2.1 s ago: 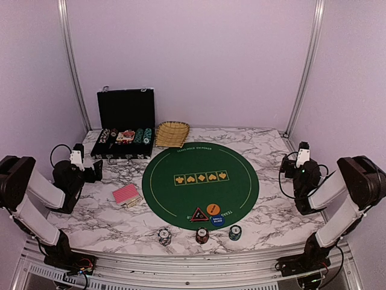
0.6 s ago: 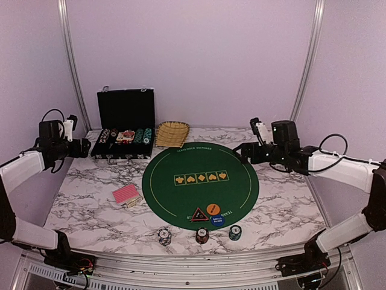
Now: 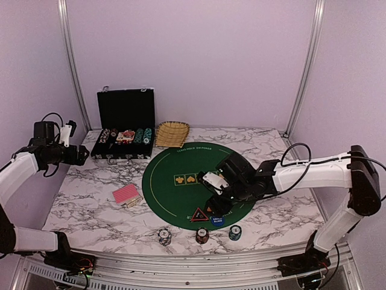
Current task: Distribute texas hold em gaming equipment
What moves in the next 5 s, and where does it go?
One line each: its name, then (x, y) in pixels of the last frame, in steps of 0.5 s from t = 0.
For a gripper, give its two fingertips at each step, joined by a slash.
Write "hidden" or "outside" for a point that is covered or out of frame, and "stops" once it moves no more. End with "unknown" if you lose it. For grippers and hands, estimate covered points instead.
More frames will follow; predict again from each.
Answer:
red and black triangular marker: (199, 216) (199, 216) (199, 216) (195, 213) (190, 209) (167, 192) (155, 181) stops
robot's left gripper: (69, 150)/(89, 153) (71, 149)/(90, 152) (73, 145)/(91, 148) (73, 146)/(91, 149) (73, 146)/(91, 149) (73, 146)/(91, 149) (76, 152)/(93, 155) stops
robot's right gripper: (205, 211)/(215, 200) (199, 213)/(207, 204) (198, 219)/(205, 210) (200, 222)/(205, 214) (193, 216)/(198, 210) (169, 198)/(173, 193) (157, 186)/(162, 182) (167, 184)/(181, 173) (209, 217)/(226, 205) (208, 215)/(223, 207) (208, 213)/(219, 207)

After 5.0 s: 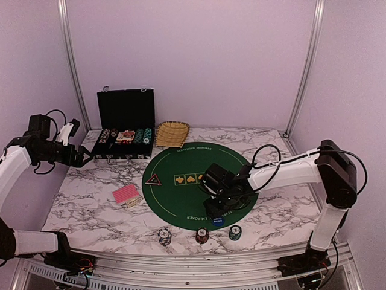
orange big blind button: hidden hidden (213, 209) (213, 208) (212, 201) (210, 196) hidden hidden (203, 157) stops
robot's right gripper: (208, 214)/(219, 208) (208, 203)/(217, 199) (204, 205)/(221, 197) (210, 213)/(222, 207) (210, 207)/(219, 204) (206, 188)/(214, 185) (203, 169)/(210, 167) (201, 160)/(209, 159) (201, 185)/(216, 177) (207, 214)/(221, 201) (210, 221)/(223, 209)

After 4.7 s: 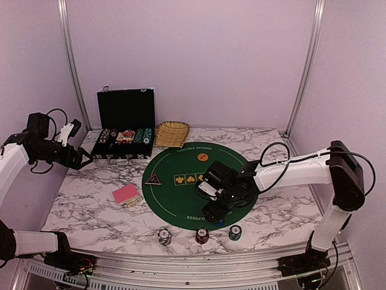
blue small blind button: (217, 221) hidden hidden hidden (236, 207) stops
robot's right gripper: (207, 219)/(220, 205) (213, 224)/(225, 212) (219, 218)/(230, 209) (232, 210)/(244, 202) (193, 201)/(212, 184) (164, 238)/(177, 216) (161, 245)/(170, 223) (161, 244)/(168, 227) (161, 243)/(167, 231) (160, 240)/(165, 231) (158, 221)/(163, 212)

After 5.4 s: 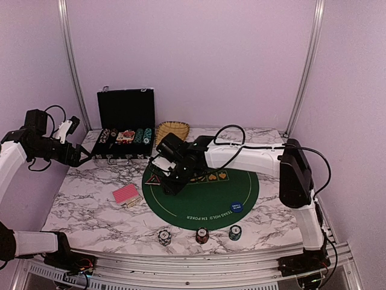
robot's right gripper: (165, 193)/(172, 186) (164, 194)/(171, 189) (161, 196)/(172, 187) (162, 196)/(175, 183) (158, 230)/(171, 208) (156, 248)/(164, 227) (159, 246)/(166, 228) (161, 245)/(165, 233) (161, 243)/(164, 233) (164, 225)/(169, 216) (188, 168)/(196, 164)

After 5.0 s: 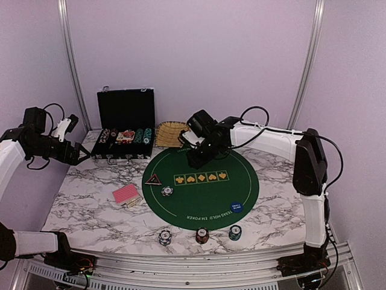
robot's right gripper: (191, 165)/(198, 161) (211, 161)/(218, 158) (211, 161)/(218, 158) (210, 160)/(221, 155) (175, 175)/(191, 161) (159, 236)/(170, 213) (162, 247)/(169, 228) (162, 246)/(166, 234) (162, 245)/(166, 234) (163, 244)/(166, 234) (162, 242)/(166, 232)

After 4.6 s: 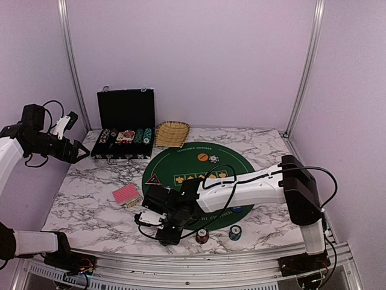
robot's left gripper: (73, 148)/(89, 153) (73, 148)/(89, 153) (73, 148)/(89, 153) (74, 149)/(89, 155) (76, 151)/(91, 157) (82, 156)/(96, 164) stops
robot's right gripper: (163, 244)/(166, 234) (161, 240)/(165, 231) (160, 228)/(165, 219) (198, 213)/(204, 206) (219, 215)/(226, 209) (218, 212)/(225, 207) (217, 213)/(227, 204) (195, 219)/(208, 203) (196, 238)/(207, 218) (198, 239)/(205, 225) (198, 238)/(203, 228)

